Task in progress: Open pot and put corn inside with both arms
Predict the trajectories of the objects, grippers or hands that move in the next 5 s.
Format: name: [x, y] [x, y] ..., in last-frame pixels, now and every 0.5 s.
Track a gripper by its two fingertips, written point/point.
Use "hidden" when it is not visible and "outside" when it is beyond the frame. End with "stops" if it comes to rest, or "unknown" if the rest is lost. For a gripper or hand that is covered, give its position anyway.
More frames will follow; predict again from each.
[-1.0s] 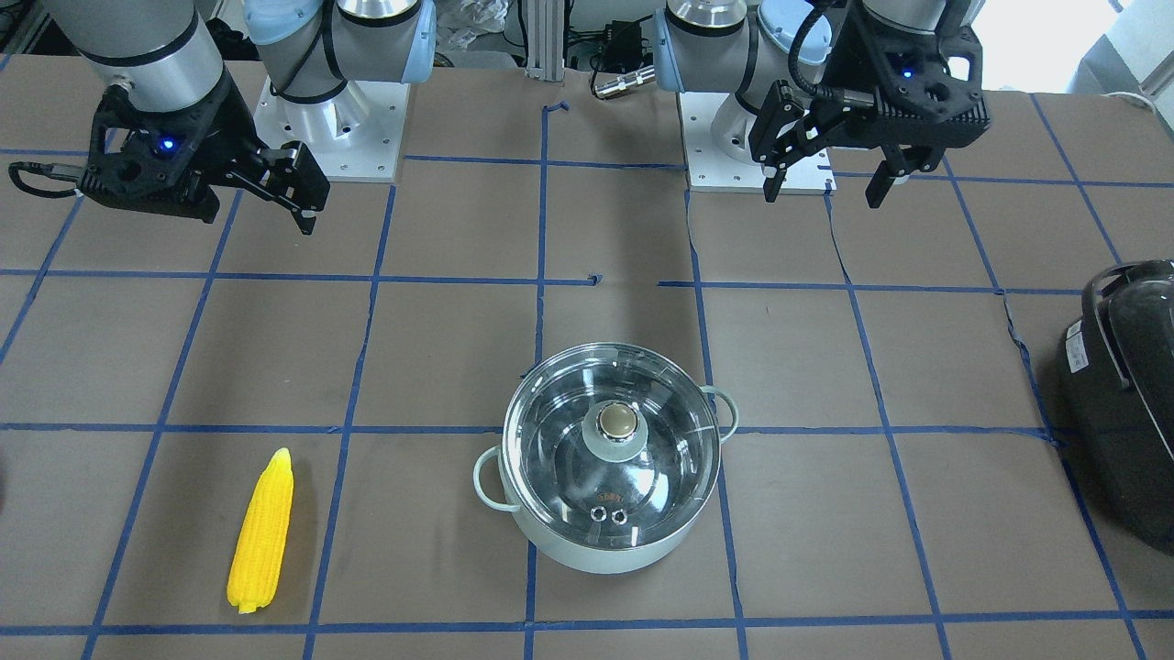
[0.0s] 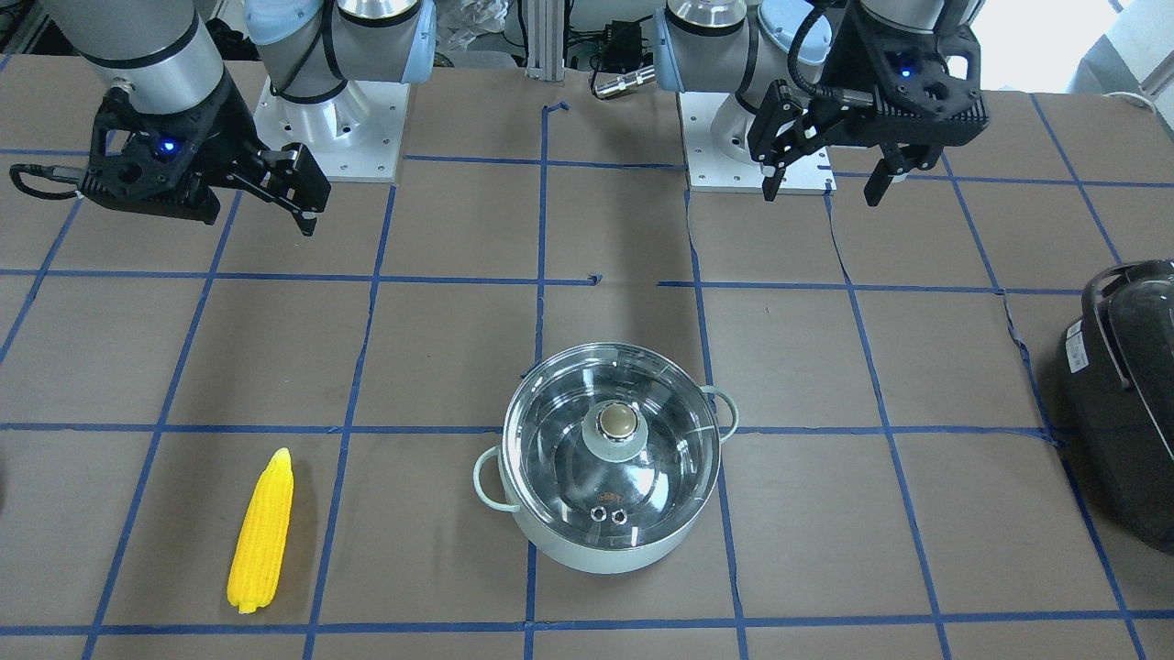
glass pot lid with knob: [613, 442] [613, 442] [613, 442] [613, 442] [613, 442] [613, 442] [613, 442] [613, 442] [620, 439] [626, 437] [730, 436]
robot's left gripper: [864, 202]/[771, 197] [861, 200]/[769, 195] [864, 204]/[771, 199] [866, 222]/[773, 219] [795, 324]/[703, 322] [696, 377]/[609, 380] [670, 410]/[588, 413] [661, 424]/[583, 428] [640, 430]/[598, 432] [646, 417]/[601, 417] [789, 418]/[742, 417]
robot's right gripper: [308, 228]/[218, 217] [308, 229]/[219, 218] [312, 229]/[223, 219] [312, 231]/[223, 221] [308, 232]/[219, 222] [298, 284]/[209, 273] [272, 404]/[187, 396] [272, 477]/[191, 469] [286, 512]/[210, 505] [299, 521]/[227, 514] [295, 529]/[233, 523]

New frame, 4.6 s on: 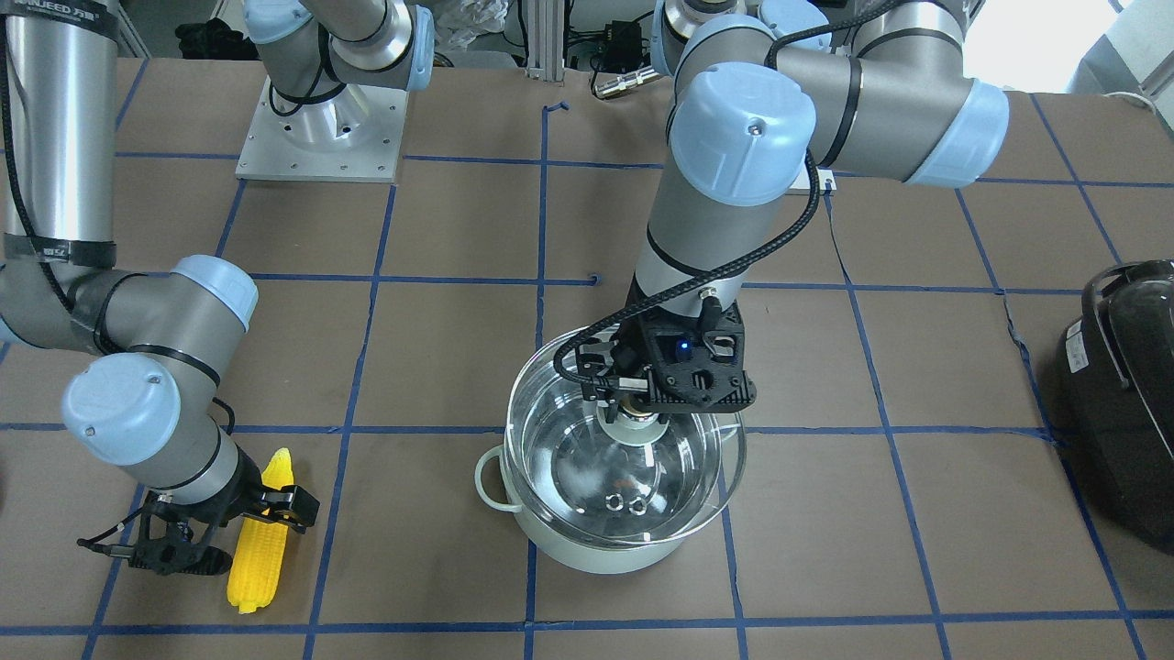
yellow corn cob: [262, 532] [260, 531] [258, 530] [348, 503] [533, 448] [583, 440] [604, 441] [607, 458] stops
glass pot lid with knob: [627, 436] [754, 436] [881, 436] [939, 438] [927, 441] [920, 442] [915, 443] stops
robot's left gripper: [657, 415]/[611, 415] [827, 417]/[780, 417] [968, 420]/[926, 419] [968, 424]/[933, 423] [951, 434]/[917, 434] [944, 438]/[911, 438] [942, 438]/[909, 438] [937, 438]/[905, 439] [954, 435]/[896, 439] [944, 395]/[872, 402] [859, 316]/[771, 317]
robot's right gripper: [300, 522]/[228, 515] [291, 530]/[237, 525] [264, 540]/[229, 536] [377, 496]/[338, 489] [560, 435]/[530, 430] [625, 425]/[597, 420] [624, 437]/[597, 432] [636, 440]/[582, 431] [587, 420]/[503, 406] [375, 359]/[282, 343] [273, 305]/[178, 290]

